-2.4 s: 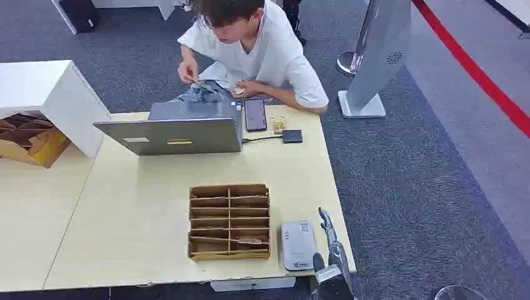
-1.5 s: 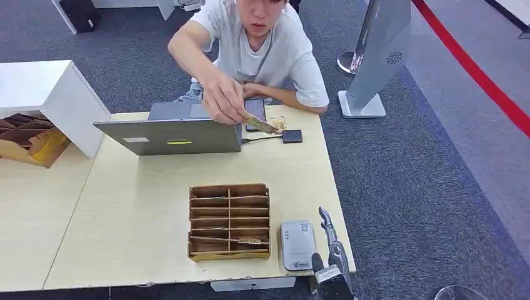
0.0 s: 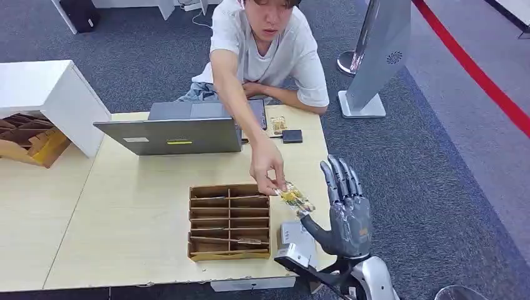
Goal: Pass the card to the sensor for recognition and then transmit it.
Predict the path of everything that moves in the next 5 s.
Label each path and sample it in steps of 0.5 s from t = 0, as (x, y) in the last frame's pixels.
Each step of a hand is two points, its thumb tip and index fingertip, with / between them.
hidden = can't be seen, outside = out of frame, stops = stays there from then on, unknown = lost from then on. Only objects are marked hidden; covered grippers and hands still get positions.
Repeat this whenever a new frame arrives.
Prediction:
yellow patterned card: (296, 198) (310, 195) (321, 181) (319, 186) (311, 208) (305, 227) (308, 236) (311, 248) (313, 251) (314, 252) (313, 245)
robot hand: (303, 216)/(323, 163) (314, 211)/(330, 157) (324, 191)/(323, 180) (322, 187)/(321, 179) (320, 207)/(317, 197) (318, 225)/(314, 214) (319, 233)/(315, 223) (320, 245)/(316, 235) (321, 248)/(318, 237) (322, 248)/(319, 238) (321, 241)/(319, 231)
human hand on the left: (282, 187)/(276, 193) (298, 181)/(289, 186) (311, 172)/(301, 175) (276, 109)/(282, 115) (261, 100)/(264, 108) (249, 93)/(249, 103) (250, 93)/(250, 102) (251, 92)/(249, 104) (248, 93)/(248, 104) (249, 93)/(250, 103) (254, 91)/(255, 102)

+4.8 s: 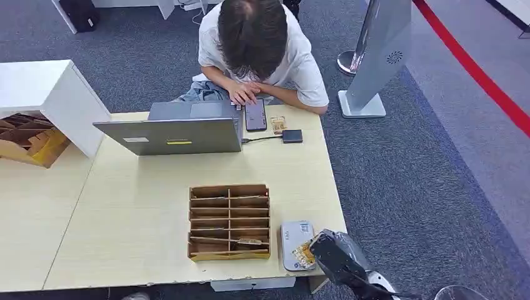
yellow patterned card: (313, 250) (313, 236) (313, 236) (311, 235) (309, 236) (309, 236) (309, 236) (309, 235) (310, 234) (310, 233) (311, 220)
robot hand: (321, 246)/(319, 236) (321, 233)/(319, 223) (320, 232)/(317, 221) (319, 231)/(316, 219) (317, 231)/(314, 219) (317, 231)/(314, 219) (317, 231)/(314, 219) (318, 230)/(315, 217) (319, 227)/(316, 215) (319, 226)/(316, 213) (319, 217)/(319, 204)
human hand on the left: (254, 91)/(255, 103) (253, 90)/(254, 102) (256, 91)/(255, 103) (257, 92)/(255, 105) (259, 93)/(258, 107) (254, 93)/(253, 105) (247, 92)/(245, 103) (246, 92)/(244, 102) (248, 93)/(246, 102) (242, 89)/(238, 96) (255, 92)/(253, 101)

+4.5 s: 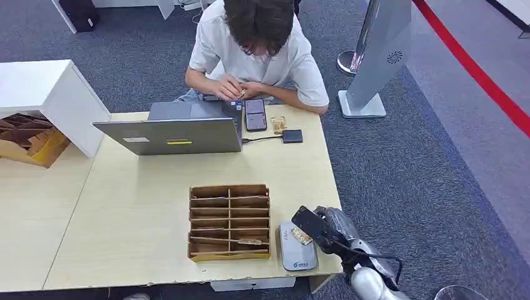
yellow patterned card: (310, 233) (311, 220) (312, 207) (316, 196) (320, 186) (319, 180) (282, 139) (231, 81) (225, 88) hidden hidden
robot hand: (319, 226)/(316, 213) (319, 217)/(319, 204) (319, 207)/(321, 194) (320, 198)/(323, 186) (322, 189)/(325, 178) (320, 186)/(325, 168) (308, 194)/(328, 154) (297, 201)/(333, 148) (296, 204)/(329, 151) (295, 213)/(326, 153) (292, 221)/(320, 156)
human hand on the left: (242, 89)/(238, 96) (255, 92)/(253, 101) (269, 96)/(267, 106) (285, 118)/(284, 130) (302, 153)/(303, 167) (308, 173)/(311, 187) (273, 135)/(276, 144) (229, 80)/(229, 87) (233, 85)/(230, 94) (246, 90)/(245, 100) (255, 93)/(256, 105)

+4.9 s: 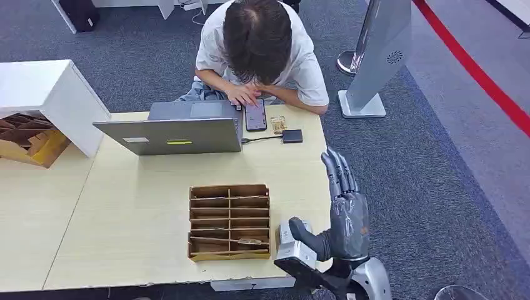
robot hand: (294, 220)/(324, 155) (282, 225)/(306, 159) (270, 229)/(287, 164) (258, 234)/(269, 168) (258, 224)/(259, 164) (256, 226)/(255, 169) (252, 228)/(249, 173) (249, 226)/(245, 173) (249, 227)/(243, 174) stops
human hand on the left: (256, 93)/(257, 105) (253, 93)/(254, 106) (249, 93)/(251, 106) (246, 94)/(248, 106) (248, 93)/(249, 105) (250, 93)/(252, 105) (247, 94)/(246, 108) stops

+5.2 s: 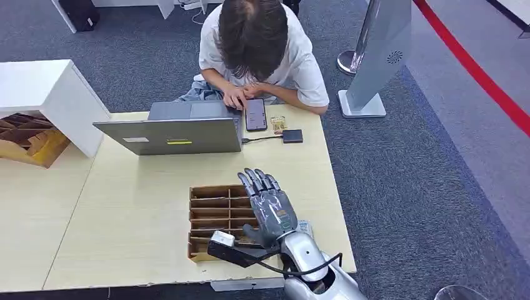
robot hand: (245, 226)/(239, 174) (243, 222)/(236, 172) (243, 219)/(237, 175) (244, 217)/(237, 177) (244, 218)/(238, 179) (244, 218)/(238, 183) (246, 215)/(240, 182) (247, 211)/(242, 183) stops
human hand on the left: (248, 94)/(246, 109) (250, 95)/(250, 109) (251, 93)/(253, 104) (252, 91)/(255, 102) (254, 92)/(256, 103) (252, 92)/(254, 103) (251, 92)/(253, 103) (254, 92)/(256, 104) (254, 91)/(256, 103) (253, 90)/(256, 100) (251, 93)/(250, 106)

